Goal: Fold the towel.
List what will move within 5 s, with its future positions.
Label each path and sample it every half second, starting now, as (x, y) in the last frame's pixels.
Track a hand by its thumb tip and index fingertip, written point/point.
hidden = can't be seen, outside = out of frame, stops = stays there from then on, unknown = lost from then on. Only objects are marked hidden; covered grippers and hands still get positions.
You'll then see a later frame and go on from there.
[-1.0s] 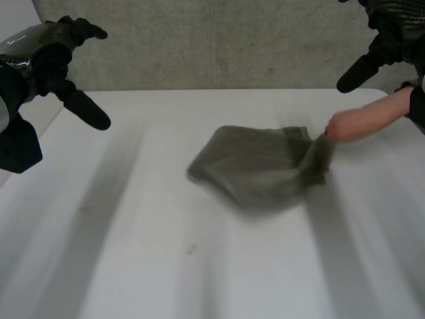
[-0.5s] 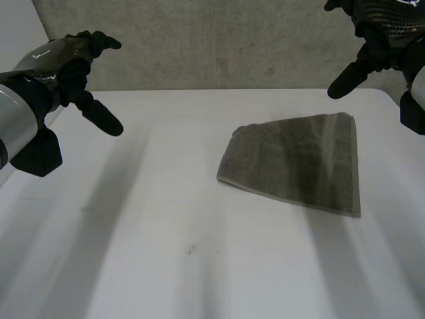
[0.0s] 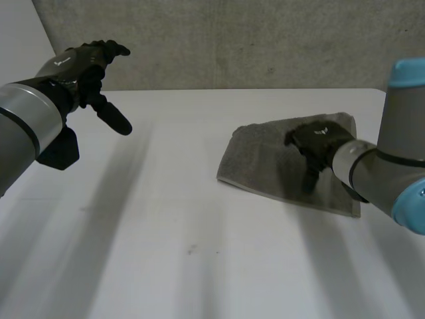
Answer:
gray towel: (297, 161) (297, 161) (294, 157) (291, 152) (291, 146) (291, 140) (282, 144) (260, 162) (238, 181) (227, 192) (222, 196)
left robot hand: (128, 131)/(128, 53) (133, 143)/(135, 72) (143, 157)/(145, 92) (160, 167)/(162, 109) (187, 169)/(190, 122) (215, 170)/(217, 135) (221, 175)/(225, 142) (196, 184)/(204, 142) (170, 193)/(182, 142) (152, 201)/(166, 153) (141, 209)/(154, 170)
right robot hand: (307, 191)/(287, 143) (343, 208)/(333, 177) (345, 194)/(336, 172) (341, 167)/(335, 149) (330, 120)/(324, 101) (319, 72)/(314, 52) (313, 61)/(308, 42) (316, 105)/(310, 88) (318, 149)/(311, 135) (320, 175)/(311, 161) (322, 188)/(310, 174)

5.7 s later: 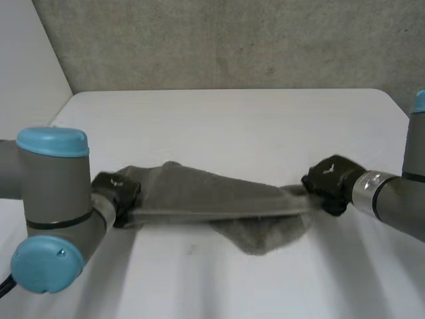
gray towel: (216, 203) (219, 171) (214, 55) (205, 153) (212, 156) (219, 160) (224, 162) (226, 162) (233, 151) (236, 158) (236, 85)
left robot hand: (125, 220)/(137, 194) (123, 131)/(130, 110) (121, 56)/(129, 39) (131, 192)/(144, 167) (122, 196)/(135, 171) (113, 201)/(126, 175) (109, 195)/(120, 175) (106, 180)/(117, 163) (51, 95)/(59, 79) (73, 83)/(81, 69) (92, 75)/(99, 60)
right robot hand: (325, 207)/(308, 192) (305, 108)/(295, 93) (327, 51)/(315, 29) (325, 183)/(311, 167) (341, 186)/(329, 171) (356, 190)/(346, 175) (365, 192)/(356, 179) (368, 189)/(360, 175) outside (375, 64)/(365, 47) (376, 61)/(365, 41)

